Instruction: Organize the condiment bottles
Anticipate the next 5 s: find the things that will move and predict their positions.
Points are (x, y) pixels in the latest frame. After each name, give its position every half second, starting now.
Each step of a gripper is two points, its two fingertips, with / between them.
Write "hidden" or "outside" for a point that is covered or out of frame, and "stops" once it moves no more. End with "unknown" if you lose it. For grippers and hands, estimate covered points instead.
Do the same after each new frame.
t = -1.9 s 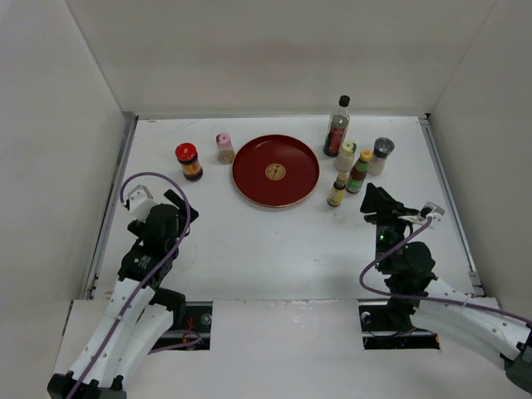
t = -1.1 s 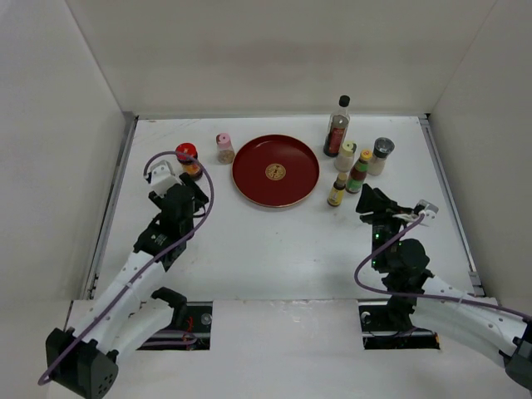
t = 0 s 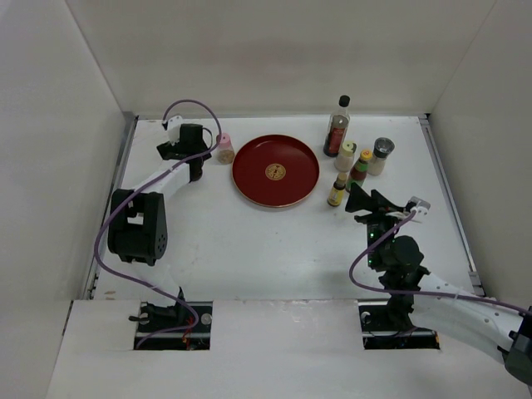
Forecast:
red-lidded sauce jar: (189, 162) (189, 162) hidden hidden hidden hidden (257, 142) stops
robot's left gripper: (178, 164)/(197, 154) (176, 169)/(192, 160) (185, 173)/(202, 165) (239, 141)/(257, 136) (254, 142)/(271, 138) (249, 139)/(267, 135) (239, 128)/(262, 121) (208, 137)/(225, 127) (214, 136)/(226, 130) stops
robot's right gripper: (354, 183)/(373, 189) (353, 183)/(373, 189) (353, 182)/(372, 189) (353, 182)/(372, 189) (347, 184)/(367, 190) (343, 184)/(364, 189) (345, 183)/(365, 189) (342, 184)/(363, 189) stops

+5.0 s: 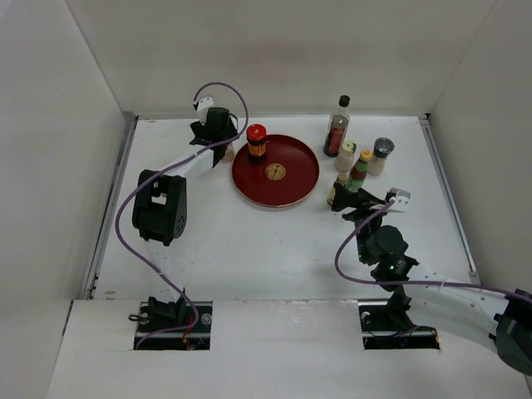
pink-capped spice shaker: (224, 148) (224, 148) (225, 148) hidden hidden hidden hidden (243, 160) stops
robot's left gripper: (214, 139)/(229, 131) (214, 136)/(230, 128) (218, 142)/(229, 137) (220, 151)/(231, 146) (237, 147)/(248, 143) (240, 160)/(251, 156) (232, 160)/(257, 153) (214, 178)/(236, 169) (221, 209)/(233, 205) (226, 208)/(239, 206) (213, 210)/(228, 204)
robot's right gripper: (339, 183)/(360, 188) (338, 183)/(360, 188) (337, 184)/(359, 189) (337, 184)/(359, 189) (337, 184)/(359, 189) (335, 184)/(361, 189) (341, 184)/(350, 186) (338, 178)/(353, 181) (339, 170)/(366, 176) (335, 172)/(356, 175) (339, 174)/(349, 175)

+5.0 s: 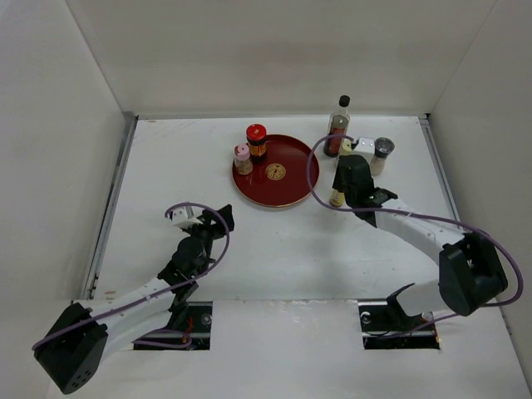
small yellow-label bottle: (339, 190) (282, 163) (250, 179) stops
green-label sauce bottle with yellow cap: hidden (359, 172) (359, 172) (359, 172) (359, 172) (359, 172) (362, 173) (324, 162) (276, 162) (266, 158) (265, 157)
robot's right gripper: (339, 174)/(350, 175) (280, 149)/(291, 148) (245, 165)/(254, 163) (234, 167)/(257, 162) (351, 133)/(378, 143) (354, 155)/(378, 162) (361, 155)/(373, 158) (335, 146)/(347, 146) (271, 149)/(282, 147) (262, 145)/(273, 143) (250, 143)/(270, 141)

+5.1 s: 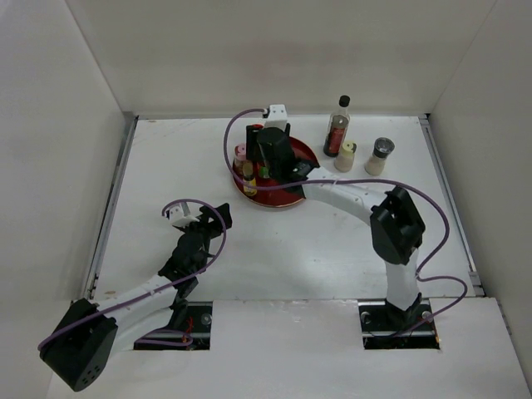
tall black-capped glass bottle: (337, 127) (337, 127) (337, 127) (332, 123) (325, 115) (290, 125) (287, 129) stops
robot's right gripper: (251, 140)/(273, 138) (336, 94)/(365, 101) (333, 107)/(358, 109) (342, 99)/(353, 99) (336, 86)/(347, 87) (288, 89)/(299, 88) (286, 97)/(297, 96) (283, 105)/(294, 104) (283, 107)/(312, 106) (340, 137)/(362, 142) (340, 146)/(361, 151)

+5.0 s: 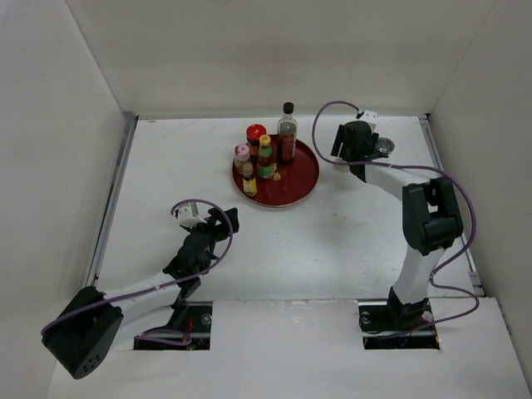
shaker with pale yellow cap: (346, 156) (315, 168) (285, 180) (276, 186) stops
dark-topped salt grinder: (379, 156) (379, 156) (379, 156) (379, 156) (379, 156) (379, 157) (377, 159) (336, 163) (302, 165) (297, 167) (297, 167)
robot's left gripper: (218, 215)/(234, 208) (218, 215)/(235, 208) (217, 214)/(233, 207) (217, 214)/(233, 207) (219, 215)/(235, 209) (219, 216)/(236, 210) (219, 215)/(236, 209) (219, 215)/(236, 209) (219, 215)/(237, 208) (218, 217)/(239, 209) (232, 215)/(255, 210)
robot's right gripper: (340, 146)/(361, 151) (343, 146)/(358, 149) (277, 168)/(292, 166) (267, 178)/(292, 174) (369, 137)/(396, 148) (375, 139)/(400, 148) (377, 141)/(396, 148) (335, 139)/(354, 144) (291, 151)/(309, 151) (289, 148)/(317, 148) (345, 172)/(371, 183)

